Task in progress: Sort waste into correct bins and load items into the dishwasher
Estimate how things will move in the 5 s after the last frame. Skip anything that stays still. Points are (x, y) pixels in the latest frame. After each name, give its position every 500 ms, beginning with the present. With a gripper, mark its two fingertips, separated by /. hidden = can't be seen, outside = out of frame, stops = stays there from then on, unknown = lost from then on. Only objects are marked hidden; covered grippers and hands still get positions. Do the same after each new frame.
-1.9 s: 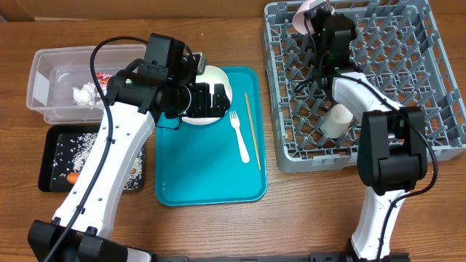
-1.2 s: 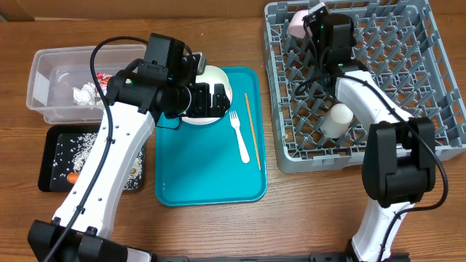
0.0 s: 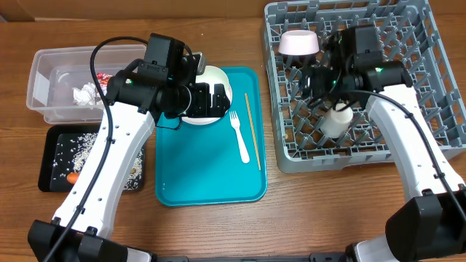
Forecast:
white bowl: (209, 84) (209, 84) (209, 84) (209, 84) (209, 84) (209, 84) (209, 84) (210, 85) (213, 84) (216, 73) (233, 89)
robot's left gripper: (193, 106)/(228, 104) (193, 107)/(228, 103) (163, 103)/(198, 88) (164, 90)/(195, 71) (183, 89)/(195, 83) (185, 94)/(198, 88) (187, 98)/(199, 93) (189, 98)/(199, 94) (194, 94)/(194, 94) (189, 76)/(189, 76) (209, 96)/(209, 96)
robot's right gripper: (300, 85)/(332, 85) (298, 109)/(332, 111) (297, 110)/(331, 112) (297, 112)/(331, 115) (297, 112)/(331, 115) (297, 112)/(331, 115) (297, 112)/(331, 114) (297, 112)/(331, 114) (297, 112)/(331, 115) (286, 111)/(317, 115) (276, 100)/(297, 102)

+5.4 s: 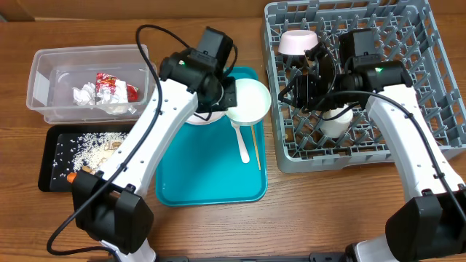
white bowl: (247, 102) (247, 104) (246, 106) (246, 106) (247, 106) (247, 106) (250, 106) (251, 100) (264, 71) (320, 26) (355, 33)
robot's left gripper: (224, 102)/(224, 102) (225, 104)/(225, 104) (224, 107)/(224, 107) (225, 105)/(225, 105) (225, 105)/(225, 105) (225, 105)/(225, 105) (226, 106)/(238, 105) (220, 97)/(237, 94) (181, 81)/(218, 71) stops
robot's right gripper: (279, 99)/(293, 100) (264, 104)/(280, 102) (263, 103)/(277, 101) (262, 105)/(276, 103) (259, 107)/(269, 105) (267, 106)/(269, 106) (269, 105)/(269, 105) (271, 104)/(271, 104) (288, 68)/(288, 68) (346, 27)/(346, 27) (377, 32)/(377, 32)

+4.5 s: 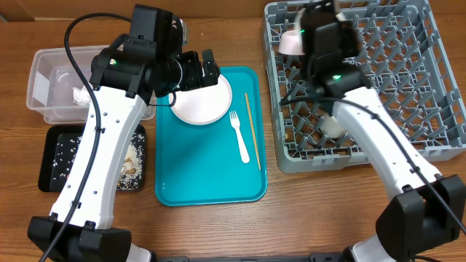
white bowl: (320, 26) (355, 33) (364, 41) (366, 49) (366, 57) (355, 63) (345, 71) (336, 79) (328, 87) stops
robot's right gripper: (346, 27)/(346, 27) (377, 32)/(377, 32) (374, 43)/(374, 43) (376, 45)/(376, 45) (365, 52)/(365, 52) (355, 58)/(356, 58) (327, 68)/(335, 61) (303, 77)/(321, 60) (302, 70)/(331, 56) (317, 91)/(354, 94) (305, 107)/(341, 111)

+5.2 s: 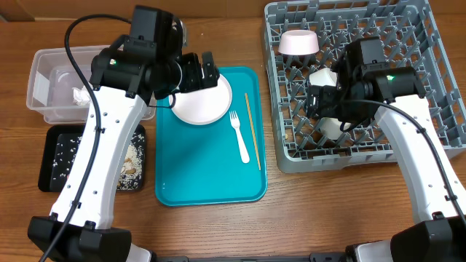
pale pink plate: (201, 97) (201, 97) (202, 97) (202, 97) (205, 96) (215, 102) (224, 110) (222, 94) (230, 95) (239, 101) (247, 106)
white plastic fork: (240, 136) (240, 136) (240, 136) (240, 136) (240, 136) (240, 150) (240, 168) stops
robot's left gripper: (180, 86)/(217, 76) (177, 113)/(213, 106) (181, 126)/(212, 115) (183, 130)/(212, 118) (190, 126)/(204, 119) (196, 123)/(197, 123) (193, 122)/(193, 122) (191, 99)/(192, 99) (188, 101)/(189, 101) (202, 106)/(202, 106) (214, 110)/(214, 109)
robot's right gripper: (305, 109)/(341, 114) (305, 110)/(341, 115) (305, 111)/(341, 116) (305, 111)/(341, 116) (305, 111)/(341, 116) (305, 111)/(341, 116) (305, 111)/(341, 116) (305, 112)/(341, 116) (292, 103)/(323, 108) (286, 102)/(314, 107) (268, 109)/(297, 109)

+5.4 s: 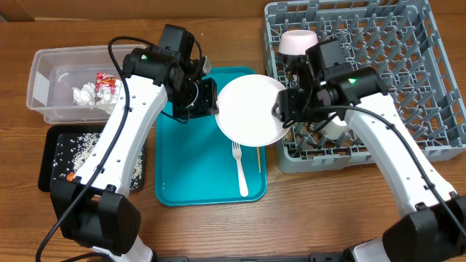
pale pink plate: (253, 110) (250, 111) (257, 100) (299, 82) (340, 64) (373, 50) (370, 54) stops
robot's left gripper: (217, 111)/(217, 111) (211, 112)/(221, 110) (202, 110)/(234, 100) (195, 109)/(229, 99) (186, 107)/(221, 99) stops
robot's right gripper: (275, 113)/(289, 113) (285, 111)/(285, 111) (299, 96)/(299, 96) (383, 33)/(383, 33) (420, 39)/(421, 39) (413, 52)/(413, 52) (401, 52)/(404, 52) (377, 49)/(395, 49) (366, 49)/(406, 49) (364, 33)/(407, 37) (314, 73)/(345, 81)

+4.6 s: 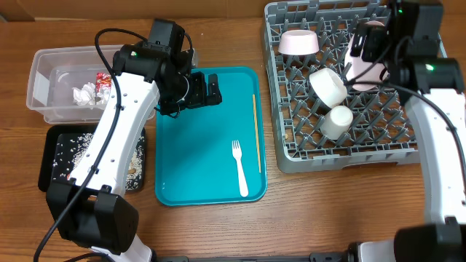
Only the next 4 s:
robot's left gripper: (185, 107)/(220, 99) (185, 107)/(220, 99) (185, 107)/(220, 99) (174, 106)/(210, 100) (120, 112)/(158, 101) (115, 113)/(153, 101) stops
robot's right gripper: (356, 37)/(398, 41) (309, 82)/(337, 90) (266, 125)/(291, 123) (232, 164)/(255, 155) (225, 164)/(251, 155) (229, 163)/(251, 157) (231, 164)/(251, 159) (244, 168)/(266, 161) (240, 166)/(262, 159)

